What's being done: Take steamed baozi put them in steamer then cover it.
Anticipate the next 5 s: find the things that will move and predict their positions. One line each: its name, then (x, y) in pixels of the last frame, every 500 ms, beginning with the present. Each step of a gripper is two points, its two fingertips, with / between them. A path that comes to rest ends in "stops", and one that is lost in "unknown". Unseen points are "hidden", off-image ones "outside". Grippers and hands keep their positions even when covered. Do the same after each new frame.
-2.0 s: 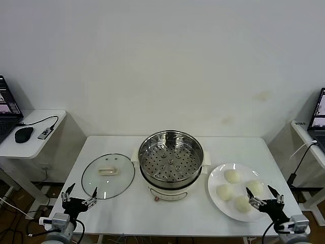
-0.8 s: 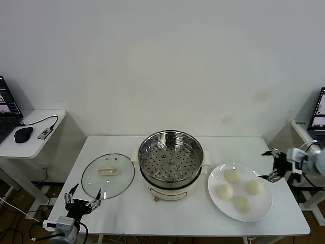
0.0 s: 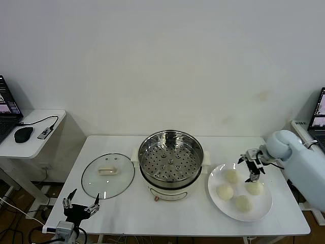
white baozi: (233, 176) (233, 176) (233, 176) (233, 176) (235, 169) (219, 132) (185, 121) (173, 133) (170, 142) (170, 146) (169, 147)
robot's left gripper: (77, 189)/(100, 193) (78, 190)/(100, 195) (79, 191)/(101, 196) (79, 191)/(101, 196) (80, 190)/(102, 194) (75, 188)/(97, 193) (70, 189)/(93, 193) (69, 189)/(93, 192) (68, 190)/(92, 192) (69, 191)/(93, 193) (72, 191)/(95, 193)
robot's right gripper: (238, 165)/(245, 182) (233, 166)/(239, 183) (232, 168)/(238, 185) (233, 172)/(236, 181) (235, 164)/(238, 173) (217, 126)/(220, 135) (180, 118)/(188, 125) (166, 130)/(176, 134) (166, 141)/(176, 143) (166, 145)/(178, 147) (163, 138)/(180, 144)

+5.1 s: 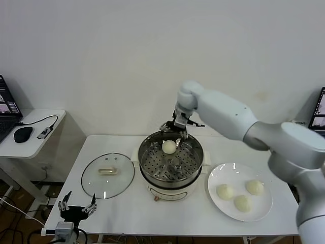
white baozi: (225, 192) (225, 192) (225, 192) (225, 192) (225, 192) (225, 192) (225, 192) (225, 192) (227, 187) (227, 168) (205, 147)
robot's left gripper: (72, 191)/(96, 193) (76, 187)/(99, 191) (79, 187)/(102, 191) (80, 189)/(103, 193) (81, 189)/(103, 193) (81, 192)/(103, 195) (81, 193)/(103, 196) (81, 193)/(104, 197) (82, 192)/(104, 196) (81, 187)/(104, 191) (78, 183)/(102, 186)
robot's right gripper: (163, 135)/(181, 142) (198, 116)/(209, 133) (231, 143)/(236, 161) (237, 169)/(240, 187) (234, 182)/(236, 200) (229, 183)/(231, 201) (226, 183)/(228, 201) (225, 185)/(227, 200) (228, 185)/(229, 197) (229, 162)/(230, 174) (205, 138)/(206, 150)

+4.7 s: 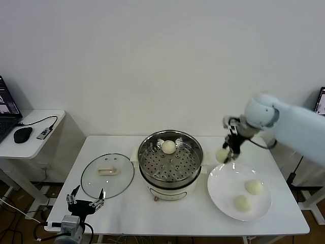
white baozi: (223, 156) (192, 142) (165, 148) (158, 155) (152, 161) stops
robot's left gripper: (80, 185)/(103, 188) (78, 183)/(101, 186) (79, 183)/(102, 186) (80, 183)/(103, 186) (81, 184)/(103, 187) (84, 184)/(106, 187) (82, 186)/(105, 189) (83, 188)/(105, 191) (82, 190)/(105, 193) stops
robot's right gripper: (223, 149)/(224, 161) (191, 137)/(192, 149) (165, 143)/(166, 155) (155, 152)/(156, 164) (152, 154)/(154, 168) (162, 143)/(164, 160) (206, 135)/(209, 154) (236, 160)/(241, 180) (242, 180)/(248, 200) (244, 190)/(250, 210) (243, 193)/(249, 212)

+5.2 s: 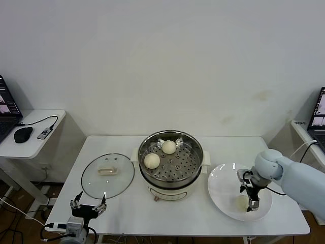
white baozi: (243, 204) (243, 204) (245, 202) (227, 173) (210, 143) (191, 149) (176, 158) (170, 168) (169, 172) stops
robot's left gripper: (84, 191)/(106, 194) (84, 191)/(106, 193) (85, 190)/(107, 193) (83, 186)/(106, 189) (77, 185)/(100, 187) (77, 186)/(100, 188) (77, 187)/(100, 189) (77, 188)/(100, 190) (78, 188)/(101, 190) (78, 187)/(101, 190) (81, 186)/(103, 189)
robot's right gripper: (243, 194)/(248, 212) (243, 196)/(248, 214) (246, 196)/(249, 210) (237, 171)/(241, 184) (207, 137)/(214, 149) (183, 142)/(196, 151) (168, 160)/(183, 161) (163, 169)/(177, 168) (162, 174)/(177, 174) (160, 164)/(180, 166) (192, 142)/(209, 155)

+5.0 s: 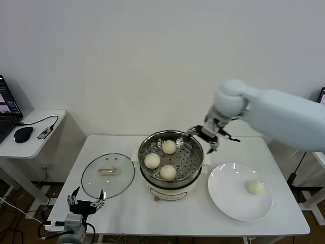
white baozi: (254, 187) (254, 187) (254, 187) (254, 187) (254, 187) (255, 187) (255, 185) (251, 175) (231, 154) (204, 143) (190, 147)
robot's left gripper: (81, 186)/(103, 189) (82, 188)/(105, 191) (81, 192)/(103, 196) (83, 195)/(104, 198) (84, 196)/(105, 199) (84, 196)/(106, 200) (85, 196)/(107, 199) (84, 193)/(106, 197) (82, 188)/(104, 191) (80, 184)/(103, 188) (81, 185)/(103, 188)
robot's right gripper: (192, 142)/(209, 155) (239, 149)/(247, 167) (254, 167)/(259, 185) (256, 175)/(260, 193) (254, 178)/(258, 196) (253, 179)/(257, 196) (255, 181)/(257, 193) (254, 174)/(257, 185) (231, 147)/(233, 158) (203, 137)/(205, 148) (187, 142)/(189, 152)

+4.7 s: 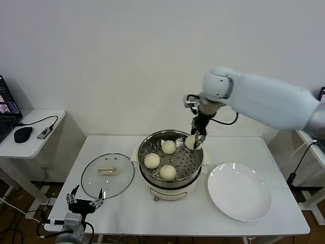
white baozi: (193, 142) (189, 150) (186, 155) (187, 158) stops
robot's left gripper: (80, 185)/(102, 188) (82, 185)/(104, 189) (82, 186)/(104, 189) (83, 186)/(105, 189) (83, 186)/(105, 189) (88, 182)/(109, 185) (88, 176)/(109, 180) (84, 167)/(104, 174) (92, 160)/(104, 171) (100, 163)/(105, 175) (101, 160)/(105, 172)
robot's right gripper: (193, 138)/(196, 149) (187, 145)/(189, 155) (186, 153)/(188, 163) (187, 151)/(190, 165) (191, 138)/(192, 156) (199, 114)/(192, 132) (234, 114)/(216, 124) (276, 155)/(255, 156) (288, 159)/(266, 158) (292, 161)/(269, 159) (296, 165)/(272, 162)

